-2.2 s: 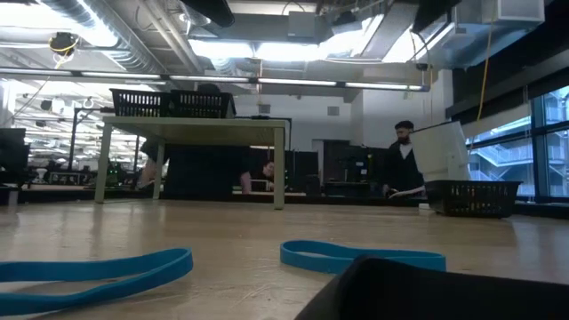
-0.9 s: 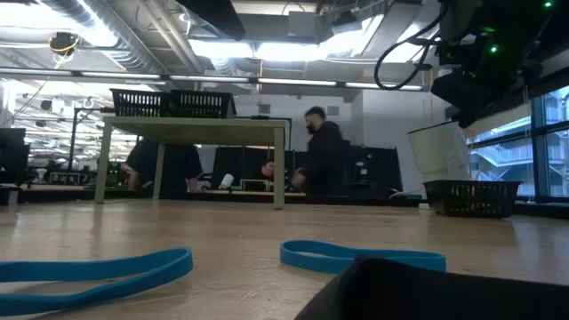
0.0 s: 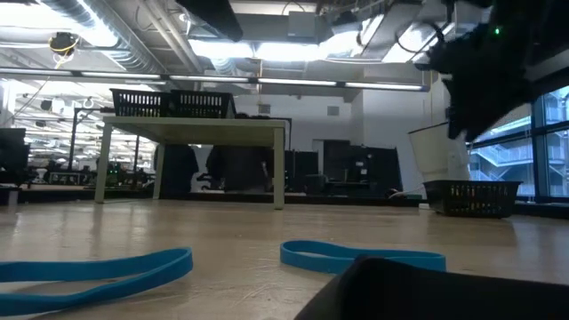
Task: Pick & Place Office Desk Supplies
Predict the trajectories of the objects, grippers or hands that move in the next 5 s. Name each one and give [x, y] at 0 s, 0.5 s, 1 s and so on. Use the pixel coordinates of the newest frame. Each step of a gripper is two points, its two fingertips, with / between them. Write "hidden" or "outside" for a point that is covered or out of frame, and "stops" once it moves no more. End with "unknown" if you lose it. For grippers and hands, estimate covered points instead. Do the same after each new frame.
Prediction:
blue rubber band: hidden hidden hidden hidden hidden [525, 68] [488, 64] [427, 58] [367, 52] [372, 76] [422, 119]
robot's left gripper: [240, 39]/[241, 40] [211, 44]/[199, 34] [205, 40]/[191, 28] [207, 41]/[194, 29] [207, 41]/[194, 29] [207, 41]/[193, 29] [209, 41]/[196, 29] [210, 37]/[198, 28] stops
robot's right gripper: [454, 139]/[469, 142] [471, 84]/[468, 116] outside outside outside outside outside outside [308, 16]/[309, 15] [386, 67]/[387, 66] [431, 115]/[431, 115]

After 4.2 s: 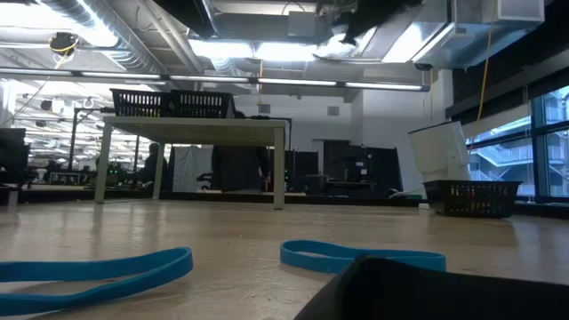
blue rubber band: [342, 50] [392, 93] [442, 136] hidden hidden hidden hidden hidden hidden hidden hidden
robot's left gripper: [209, 37]/[198, 28] [210, 36]/[198, 27] [211, 36]/[198, 27] [213, 35]/[202, 27] [214, 34]/[202, 27] [227, 25]/[222, 19] [176, 68]/[146, 42] [155, 173]/[29, 154] [139, 195]/outside [60, 212]/outside outside
robot's right gripper: [342, 42]/[342, 42] [402, 79]/[402, 79] [459, 127]/[459, 127] [463, 148]/[463, 148] [471, 158]/[473, 155] [464, 163]/[476, 152] [452, 163]/[467, 155] [431, 161]/[445, 156] [406, 151]/[422, 148] stops

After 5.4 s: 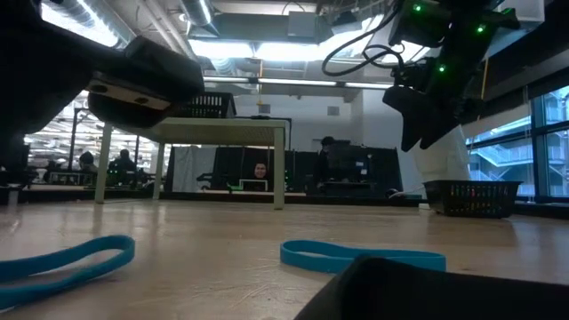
blue rubber band: [59, 271] [234, 12] hidden hidden hidden hidden hidden hidden hidden hidden hidden
robot's left gripper: outside [233, 28]/[232, 28] outside outside outside outside outside outside outside outside outside
robot's right gripper: [405, 150]/[422, 148] [378, 142]/[390, 145] [352, 105]/[360, 121] outside outside outside outside outside outside outside outside

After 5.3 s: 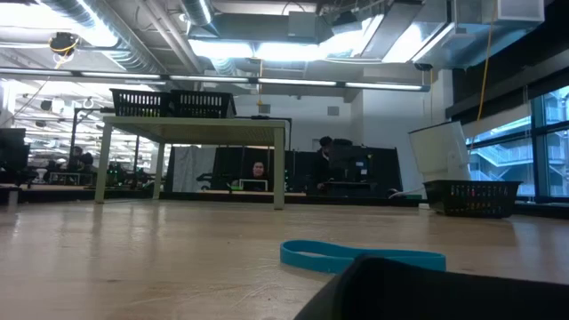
blue rubber band: hidden hidden hidden hidden hidden [420, 88] [441, 124] [448, 138] hidden hidden hidden
robot's left gripper: outside outside outside outside outside outside outside outside outside outside [292, 77]/[288, 59]
robot's right gripper: outside outside outside outside outside [405, 94]/[405, 94] [435, 135]/[435, 135] [453, 159]/[453, 159] [451, 162]/[459, 161] [446, 164]/[467, 160] [452, 154]/[466, 154]

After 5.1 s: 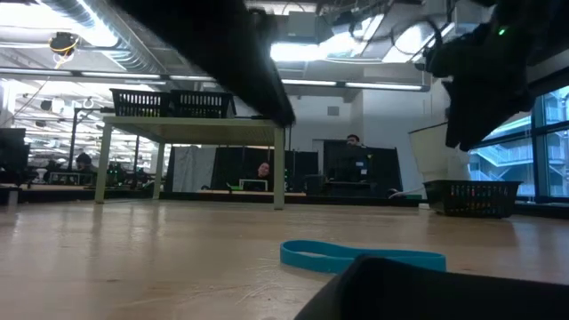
blue rubber band: [362, 259] [362, 259] [353, 187] [345, 115] hidden hidden hidden hidden hidden hidden [401, 61]
robot's left gripper: [288, 114]/[277, 104] [319, 238]/[299, 267] [302, 268]/[288, 281] [307, 178]/[307, 178] outside outside outside outside outside outside outside
robot's right gripper: [451, 148]/[464, 151] [441, 119]/[451, 131] [436, 113]/[446, 126] [428, 103]/[437, 116] [394, 8]/[395, 34] outside outside outside outside outside [388, 71]/[388, 72]

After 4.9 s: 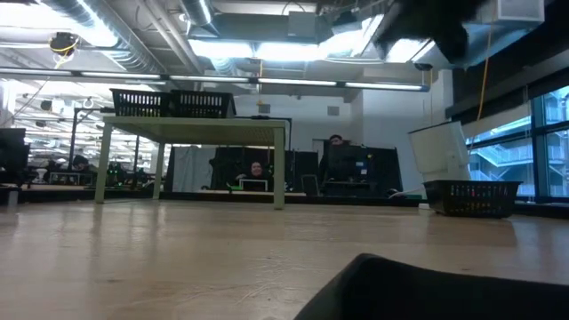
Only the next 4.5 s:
blue rubber band: [384, 43] [469, 133] [466, 138] hidden hidden hidden hidden hidden hidden hidden
black cloth: [436, 294] [436, 294] [436, 294] [436, 294] [436, 294] [436, 294] [436, 294] [436, 294] [425, 279] [417, 283]
robot's left gripper: outside outside outside outside outside [271, 8]/outside [227, 42]/[188, 5] [213, 35]/outside [218, 37]/outside [208, 49]/[161, 19]
robot's right gripper: [372, 39]/[372, 39] [464, 140]/[464, 140] [463, 148]/[464, 147] [460, 154]/[469, 152] [455, 157]/[476, 151] [418, 125]/[432, 134] [390, 24]/[381, 76] outside/[465, 143] outside/[425, 230] outside

